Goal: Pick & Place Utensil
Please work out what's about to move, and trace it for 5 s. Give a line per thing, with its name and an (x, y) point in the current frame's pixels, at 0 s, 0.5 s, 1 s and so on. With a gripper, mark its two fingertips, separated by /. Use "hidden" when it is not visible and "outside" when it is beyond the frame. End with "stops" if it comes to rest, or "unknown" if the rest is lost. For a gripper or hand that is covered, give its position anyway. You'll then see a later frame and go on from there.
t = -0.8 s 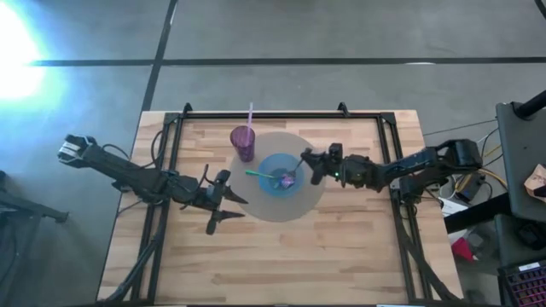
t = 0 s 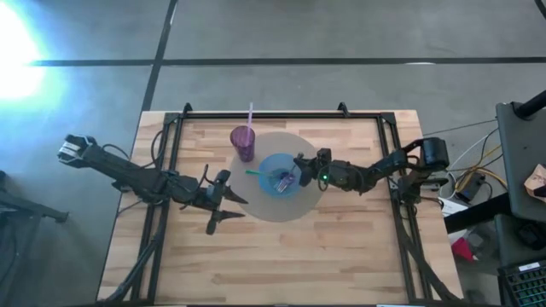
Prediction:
robot's left gripper: (248, 203)/(245, 215) (248, 203)/(245, 215) (247, 203)/(245, 215) (247, 203)/(245, 215) (246, 203)/(244, 214) (233, 196)/(230, 208) (219, 197)/(217, 202) (214, 200)/(214, 200) (207, 197)/(207, 197) (210, 199)/(210, 199) (214, 190)/(214, 190)
robot's right gripper: (294, 159)/(294, 159) (296, 159)/(296, 158) (296, 161)/(298, 159) (295, 161)/(299, 158) (303, 164)/(309, 160) (310, 170)/(314, 165) (326, 198)/(323, 190) (339, 205)/(339, 204) (350, 193)/(350, 193) (347, 194)/(346, 194) (344, 179)/(344, 178)

